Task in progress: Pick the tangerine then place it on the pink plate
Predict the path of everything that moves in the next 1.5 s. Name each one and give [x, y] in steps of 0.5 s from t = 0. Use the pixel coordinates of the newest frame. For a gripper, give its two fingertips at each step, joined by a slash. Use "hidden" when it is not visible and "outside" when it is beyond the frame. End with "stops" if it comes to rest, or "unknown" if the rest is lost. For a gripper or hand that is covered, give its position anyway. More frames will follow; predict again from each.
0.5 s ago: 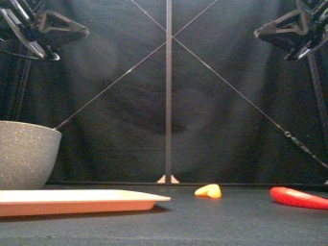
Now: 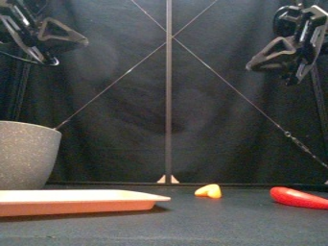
left gripper: [88, 42]/[86, 43] [90, 47]/[88, 48] [89, 49]/[87, 51] [89, 52]/[87, 54]
right gripper: [247, 66]/[249, 69] [229, 108]/[243, 132] [217, 147]/[232, 164] [207, 171]/[223, 184]

